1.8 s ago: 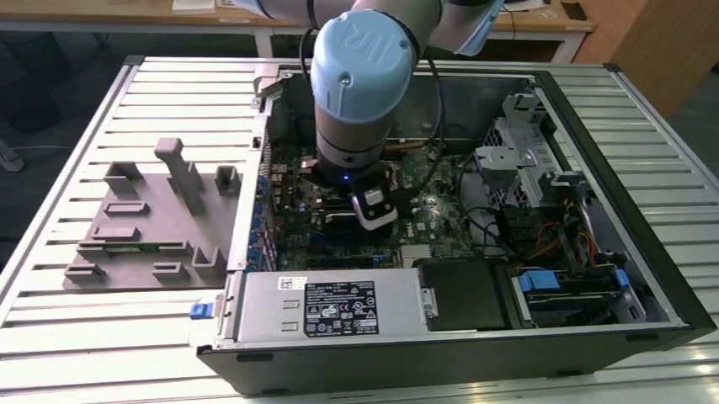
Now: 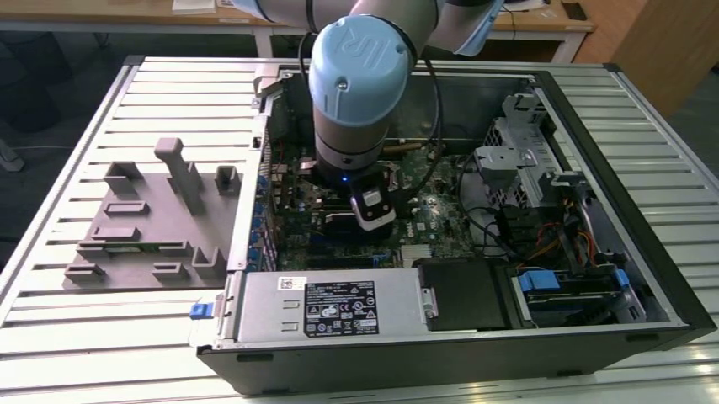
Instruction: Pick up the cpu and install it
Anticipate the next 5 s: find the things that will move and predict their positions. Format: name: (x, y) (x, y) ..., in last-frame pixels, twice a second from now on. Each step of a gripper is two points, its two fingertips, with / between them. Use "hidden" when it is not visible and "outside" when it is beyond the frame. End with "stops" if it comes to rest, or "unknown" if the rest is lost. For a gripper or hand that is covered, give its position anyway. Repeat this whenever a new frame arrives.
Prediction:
gripper: (343, 193)/(343, 193) (343, 192)/(343, 192) (343, 192)/(342, 192) (343, 187)/(342, 187) (343, 181)/(343, 181) (343, 179)/(343, 179) (345, 178)/(344, 178) (350, 176)/(350, 176) (357, 177)/(356, 176) (362, 176)/(361, 176) (365, 175)/(364, 175)

